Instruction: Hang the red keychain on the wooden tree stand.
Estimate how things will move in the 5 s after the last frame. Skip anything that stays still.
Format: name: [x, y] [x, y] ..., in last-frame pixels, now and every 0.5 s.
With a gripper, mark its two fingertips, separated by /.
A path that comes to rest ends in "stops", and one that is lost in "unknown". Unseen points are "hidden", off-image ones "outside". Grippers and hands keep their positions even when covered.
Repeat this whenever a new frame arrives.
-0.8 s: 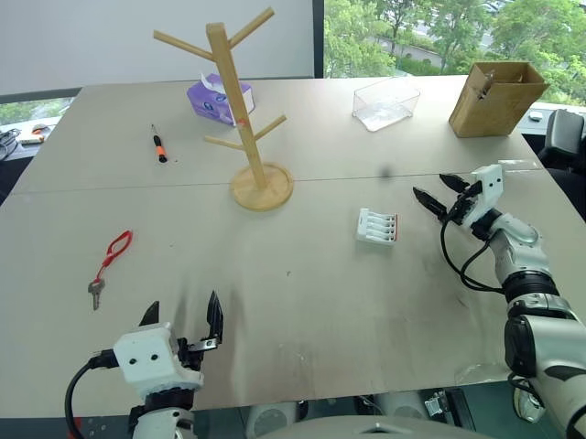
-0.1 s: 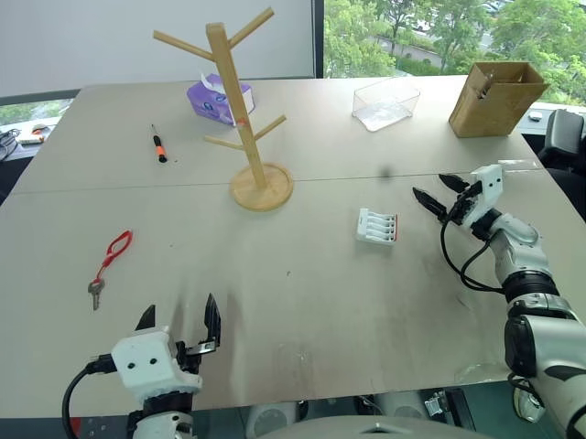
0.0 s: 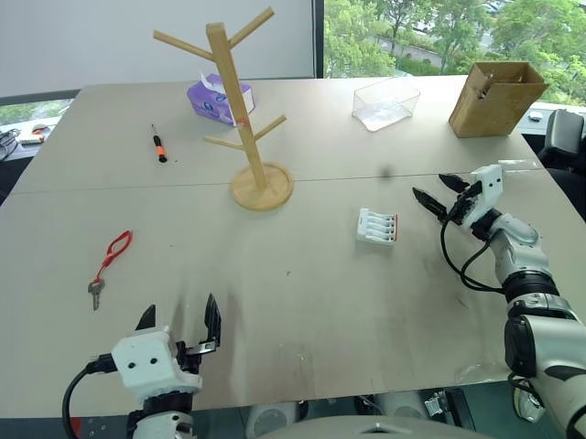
white battery charger: [377, 227] [377, 227] [377, 227] [377, 227] [375, 227] [387, 217] [449, 188] [485, 171] stops
left gripper: [154, 305]/[211, 293] [228, 244]/[275, 257] [271, 255]/[305, 285] [298, 261]/[326, 300] [296, 260]/[325, 298] [295, 257]/[324, 294] [296, 250]/[326, 284] [298, 245]/[328, 278] [221, 235]/[263, 245] [126, 249]/[180, 243] [108, 248]/[161, 241]
right gripper: [412, 187]/[439, 175] [406, 216]/[423, 190] [393, 232]/[406, 203] [384, 239]/[394, 209] [378, 243]/[386, 213] [385, 234]/[394, 206] [440, 201]/[454, 177] [469, 175]/[493, 158] [425, 214]/[435, 180] [381, 253]/[376, 205] [369, 275]/[365, 229]

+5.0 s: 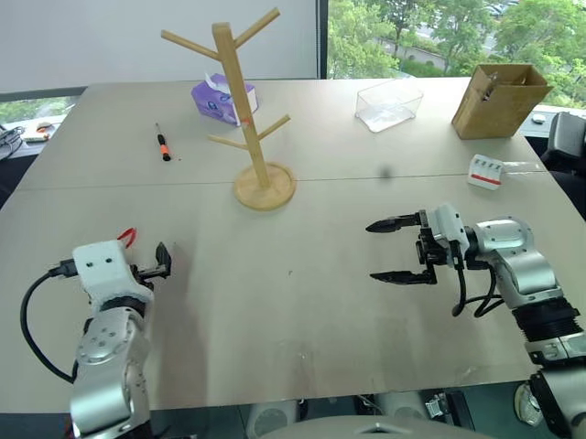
red keychain with key: [109, 267] [109, 267] [109, 267] [109, 267] [109, 265] [156, 212] [222, 164] [246, 153] [257, 157] [249, 146] [252, 143]
left gripper: [108, 248]/[161, 241] [97, 256]/[145, 255] [96, 252]/[141, 252] [102, 252]/[140, 252] [111, 256]/[130, 256] [153, 210]/[161, 210] [219, 163]/[229, 163] [248, 152]/[257, 152] [250, 150]/[258, 150] [248, 143]/[256, 142] [233, 133]/[267, 137]
right gripper: [369, 275]/[365, 229] [363, 279]/[362, 233] [363, 278]/[365, 234] [367, 277]/[370, 234] [369, 273]/[372, 232] [393, 224]/[401, 184] [416, 181]/[425, 140] [420, 173]/[428, 131] [419, 174]/[428, 132] [419, 177]/[428, 135] [419, 180]/[428, 138]

